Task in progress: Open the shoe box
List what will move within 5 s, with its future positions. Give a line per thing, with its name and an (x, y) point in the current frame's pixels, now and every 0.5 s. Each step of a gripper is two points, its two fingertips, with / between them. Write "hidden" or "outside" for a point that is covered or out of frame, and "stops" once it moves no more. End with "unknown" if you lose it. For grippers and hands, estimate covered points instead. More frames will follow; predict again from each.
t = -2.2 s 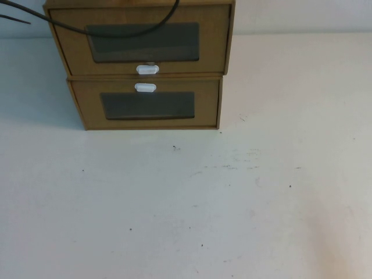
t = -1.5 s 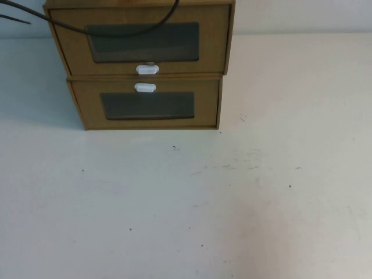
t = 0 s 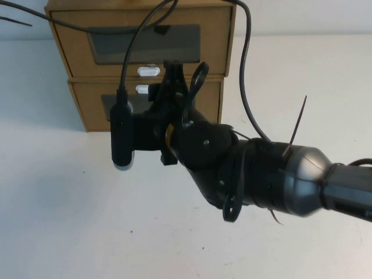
right gripper: (151, 86)/(151, 102) (161, 74)/(160, 91) (144, 69)/(143, 86) (149, 69)/(148, 84) (150, 69)/(149, 83) (149, 69)/(148, 81) (148, 70)/(148, 80) stops

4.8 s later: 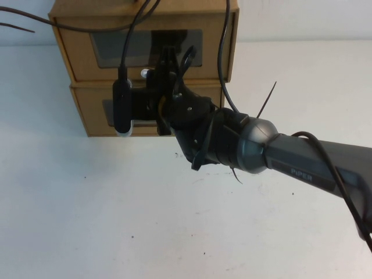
brown cardboard shoe box: (145, 39) (145, 39) (154, 42) (162, 45) (162, 45) (163, 44) (166, 56) (177, 81) (176, 90) (175, 98) (174, 105)
brown cardboard shoe box: (151, 107) (151, 107) (156, 111) (163, 118) (163, 117) (164, 115) (162, 109) hidden hidden hidden hidden
left gripper: (135, 1)/(138, 1) (135, 1)/(138, 1) (139, 1)/(141, 0) outside outside (164, 10)/(169, 5) (163, 6)/(169, 2) (163, 6)/(169, 2) outside outside outside
right gripper: (149, 71)/(149, 77) (150, 71)/(149, 77) (159, 78)/(159, 83) (169, 82)/(169, 88) (170, 81)/(169, 87) (173, 80)/(172, 87) (180, 106)/(179, 112) (201, 151)/(199, 157) (220, 145)/(217, 153) (240, 139)/(235, 149) (276, 84)/(269, 98)

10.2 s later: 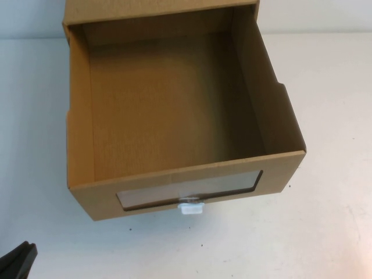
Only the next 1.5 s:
left gripper: (26, 242)/(34, 245) (16, 248)/(24, 250) (6, 254)/(14, 255) (1, 257)/(8, 258)

